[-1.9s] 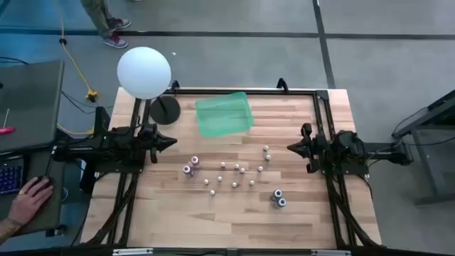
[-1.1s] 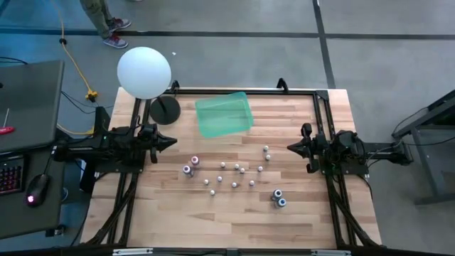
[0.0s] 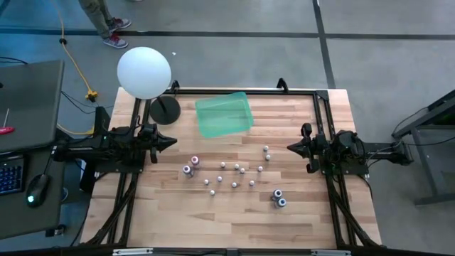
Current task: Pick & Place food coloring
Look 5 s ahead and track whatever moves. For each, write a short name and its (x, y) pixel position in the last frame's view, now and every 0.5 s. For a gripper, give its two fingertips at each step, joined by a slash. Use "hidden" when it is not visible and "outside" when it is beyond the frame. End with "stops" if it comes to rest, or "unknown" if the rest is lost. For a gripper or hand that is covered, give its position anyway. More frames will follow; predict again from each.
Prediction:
right gripper: (287, 146)/(287, 148) (287, 146)/(287, 148) (287, 145)/(287, 146) (288, 143)/(288, 145) (290, 140)/(290, 142) (292, 144)/(291, 147) (291, 149)/(290, 153) (282, 154)/(282, 159) (273, 158)/(273, 165) (266, 155)/(266, 164) (273, 146)/(271, 157)

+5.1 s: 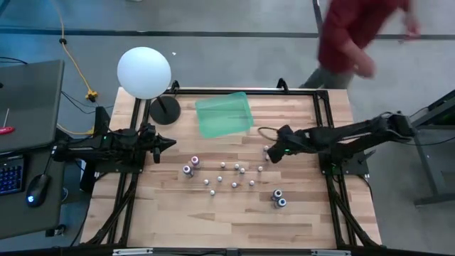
white-capped food coloring bottle: (267, 158) (267, 158) (267, 158) (267, 158) (267, 158) (267, 158) (265, 156) (255, 144) (248, 111) hidden hidden
right gripper: (274, 144)/(272, 156) (278, 146)/(274, 155) (273, 149)/(271, 159) (269, 152)/(266, 161) (268, 153)/(266, 161) (268, 154)/(265, 161) (264, 155)/(262, 159) (254, 142)/(252, 146) (246, 108)/(244, 112) (239, 107)/(236, 111) (231, 107)/(228, 111)

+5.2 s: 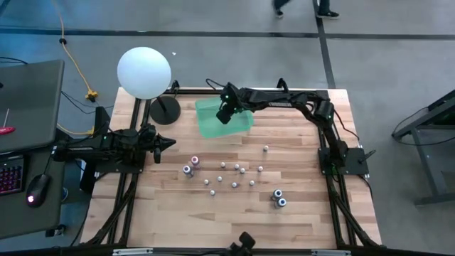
right gripper: (228, 107)/(225, 110) (235, 105)/(232, 108) (237, 106)/(234, 110) (238, 104)/(233, 110) (245, 100)/(240, 107) (263, 109)/(259, 116) (282, 133)/(278, 140) (282, 146)/(279, 154) (276, 146)/(273, 154) (272, 143)/(270, 154) (268, 143)/(265, 153)

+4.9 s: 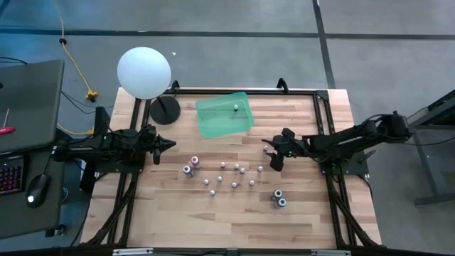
white-capped food coloring bottle: (266, 149) (266, 149) (266, 148) (265, 147) (257, 138) (245, 120) (236, 92) (220, 89) hidden hidden hidden
right gripper: (268, 143)/(266, 153) (266, 144)/(264, 152) (266, 144)/(263, 151) (266, 144)/(263, 150) (256, 136)/(253, 140) (243, 118)/(240, 123) (234, 90)/(231, 95) (219, 89)/(216, 94) (213, 100)/(211, 104) (210, 107)/(207, 111) (210, 109)/(207, 113)

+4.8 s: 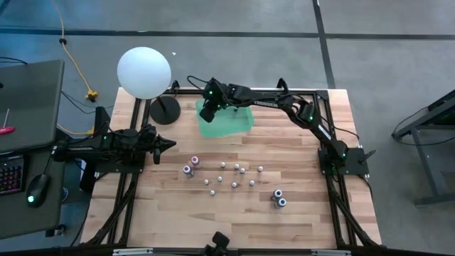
right gripper: (210, 107)/(207, 111) (210, 112)/(207, 115) (210, 111)/(207, 115) (211, 111)/(207, 116) (211, 111)/(207, 116) (216, 108)/(211, 114) (220, 106)/(216, 112) (225, 103)/(220, 110) (242, 116)/(238, 123) (254, 136)/(251, 144) (259, 147)/(256, 156)

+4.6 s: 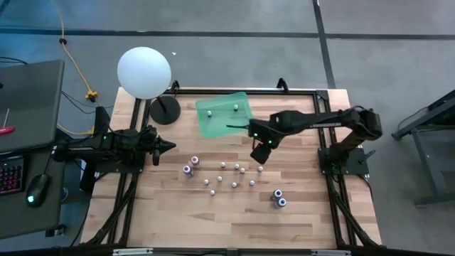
white-capped food coloring bottle: (260, 169) (260, 169) (260, 169) (260, 169) (260, 169) (260, 169) (260, 169) (259, 169) (254, 168) (249, 147) (243, 121)
right gripper: (256, 140)/(253, 149) (259, 149)/(256, 157) (263, 158)/(260, 166) (262, 164)/(259, 173) (260, 165)/(258, 173) (259, 165)/(257, 173) (259, 166)/(257, 172) (259, 166)/(257, 171) (253, 166)/(252, 170) (247, 145)/(245, 149) (241, 119)/(239, 124)

